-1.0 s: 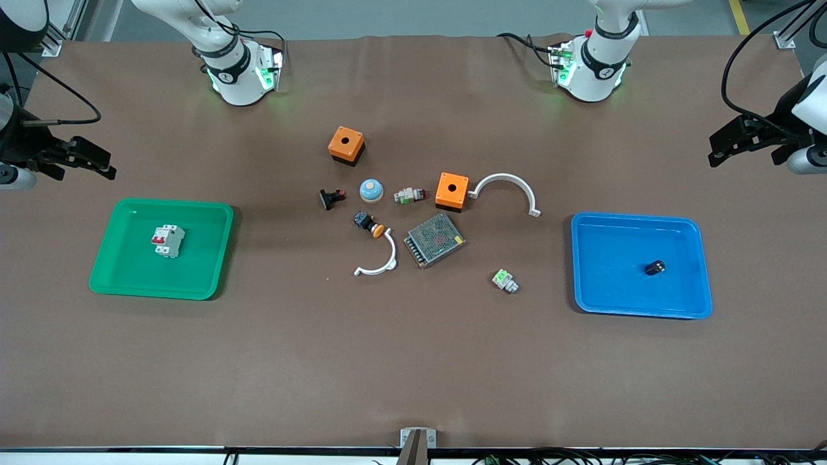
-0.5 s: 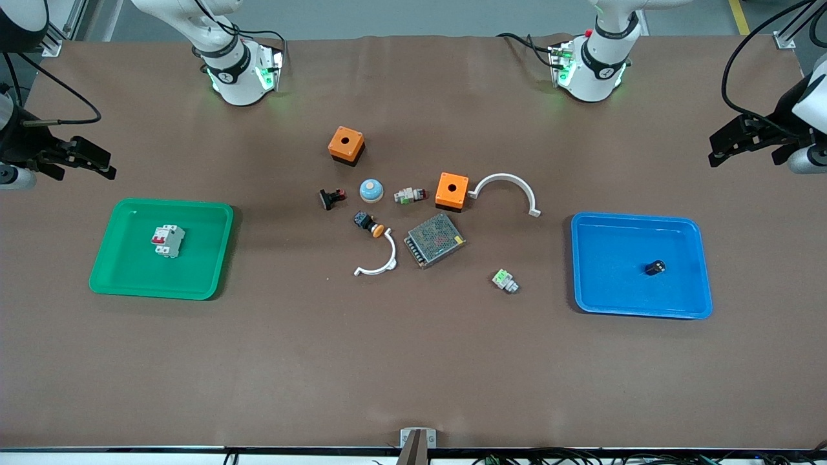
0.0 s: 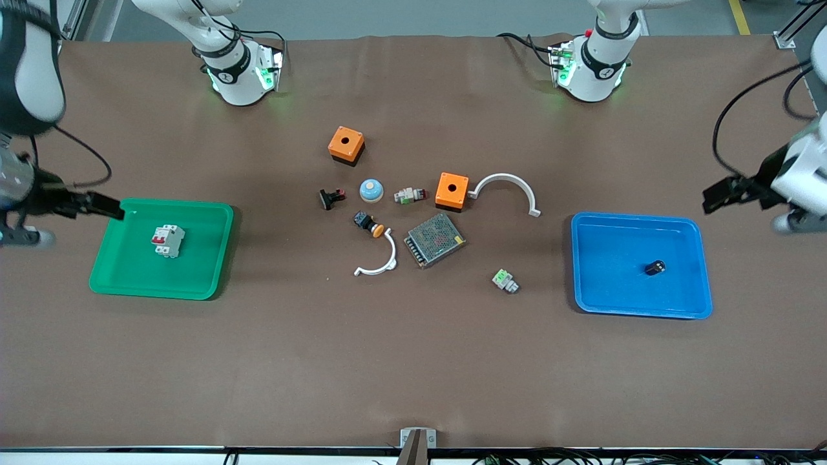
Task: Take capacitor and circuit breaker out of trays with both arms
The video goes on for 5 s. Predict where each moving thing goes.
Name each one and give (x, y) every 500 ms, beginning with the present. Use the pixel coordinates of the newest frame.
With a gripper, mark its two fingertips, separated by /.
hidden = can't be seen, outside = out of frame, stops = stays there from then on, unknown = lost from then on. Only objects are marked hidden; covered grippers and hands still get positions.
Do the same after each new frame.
white and red circuit breaker: (168, 240) (168, 240) (168, 240) (168, 240) (187, 242) (207, 243) (262, 245) (317, 247) (340, 247) stops
small black capacitor: (655, 267) (655, 267) (655, 267) (655, 267) (652, 271) (647, 273) (590, 258) (534, 242) (505, 234) stops
robot's left gripper: (707, 209)/(759, 205) (677, 252)/(717, 246) (647, 272)/(681, 266) (642, 272)/(672, 267) (646, 270)/(659, 268) (641, 279)/(653, 277) (582, 256)/(595, 253) (525, 239)/(536, 234) (507, 233)/(517, 228) (498, 239)/(513, 230) (525, 275)/(557, 257)
robot's right gripper: (77, 215)/(121, 216) (107, 247)/(143, 251) (137, 241)/(169, 247) (155, 242)/(181, 245) (166, 241)/(179, 243) (204, 245)/(219, 245) (298, 245)/(312, 246) (325, 248)/(338, 250) (331, 248)/(346, 251) (301, 254)/(335, 262) (186, 265)/(227, 268)

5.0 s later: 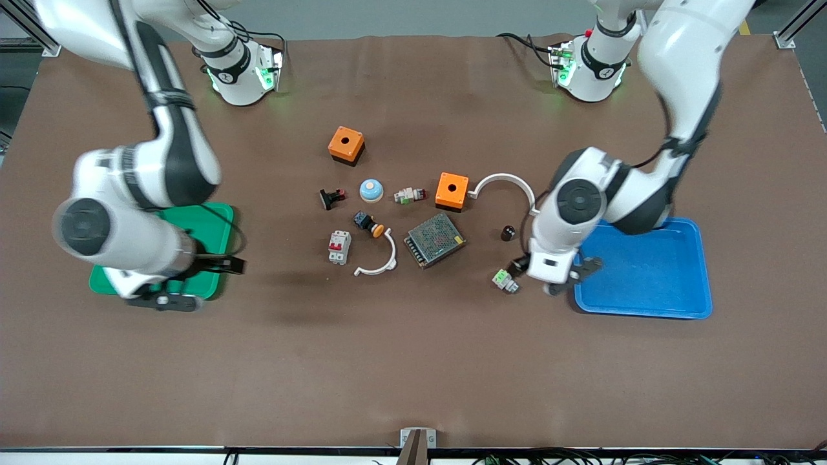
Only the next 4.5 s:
robot's left gripper: (519, 273)/(550, 254) (596, 284)/(637, 265) (671, 241)/(726, 231) (728, 176)/(786, 174) (735, 162)/(792, 160) (734, 160)/(791, 158) (734, 161)/(791, 159) (732, 161)/(789, 159) (723, 158)/(779, 156) (708, 156)/(766, 157)
robot's right gripper: (195, 265)/(235, 269) (102, 257)/(148, 260) (88, 252)/(135, 255) (84, 236)/(131, 239) (89, 203)/(135, 205) (89, 180)/(135, 181) (84, 169)/(132, 169) (84, 170)/(131, 170) (78, 181)/(127, 180) (82, 184)/(129, 184)

